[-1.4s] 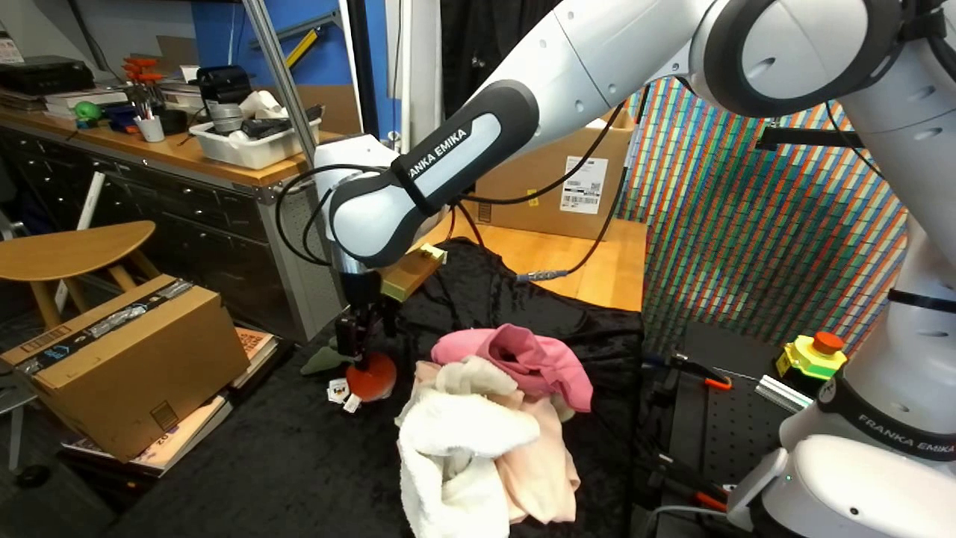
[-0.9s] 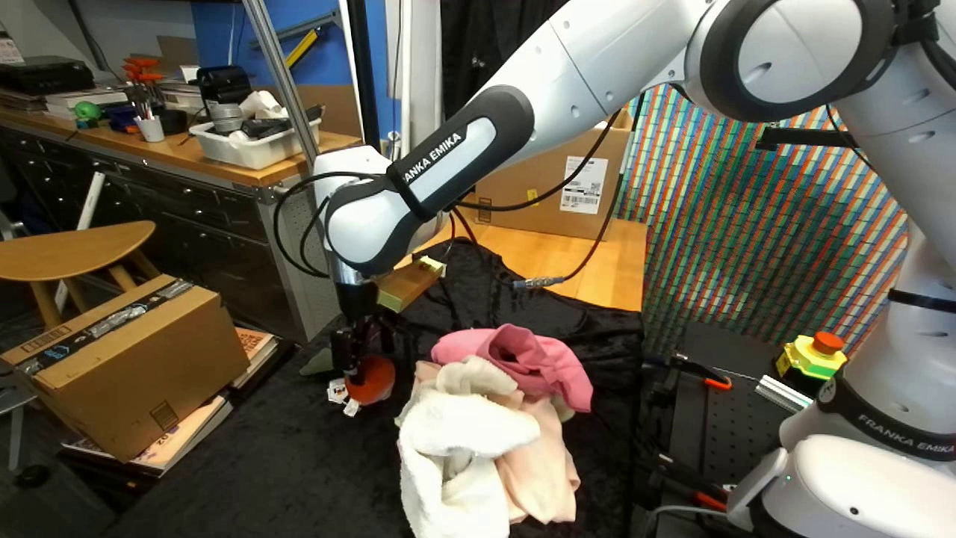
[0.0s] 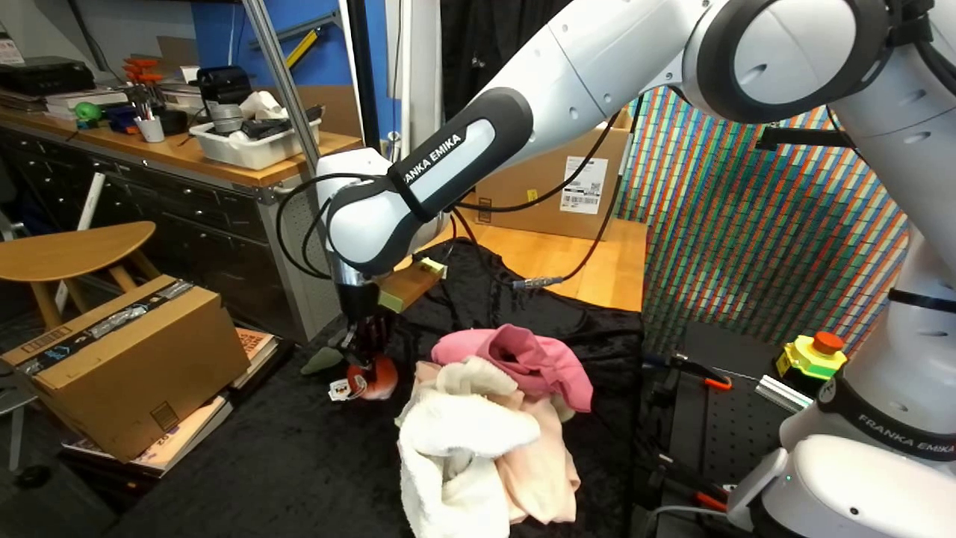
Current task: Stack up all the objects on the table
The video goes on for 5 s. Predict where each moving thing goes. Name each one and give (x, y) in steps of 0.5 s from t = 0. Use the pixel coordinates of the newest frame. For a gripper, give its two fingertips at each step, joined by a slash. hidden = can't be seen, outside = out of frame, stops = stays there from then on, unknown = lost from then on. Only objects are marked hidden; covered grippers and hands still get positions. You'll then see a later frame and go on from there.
red radish plush with green leaves: (357, 375) (359, 371) (386, 355) (446, 333) (491, 336) (486, 345) (482, 354) (487, 358) stops
gripper: (380, 369)/(374, 376) (374, 368)/(369, 373) (401, 345)/(397, 350) (472, 322)/(470, 327) (515, 330)/(514, 336) (492, 333)/(489, 339) (497, 351)/(494, 357) (504, 339)/(496, 363) (519, 274)/(507, 311) (572, 223)/(571, 255) (597, 178)/(601, 204)

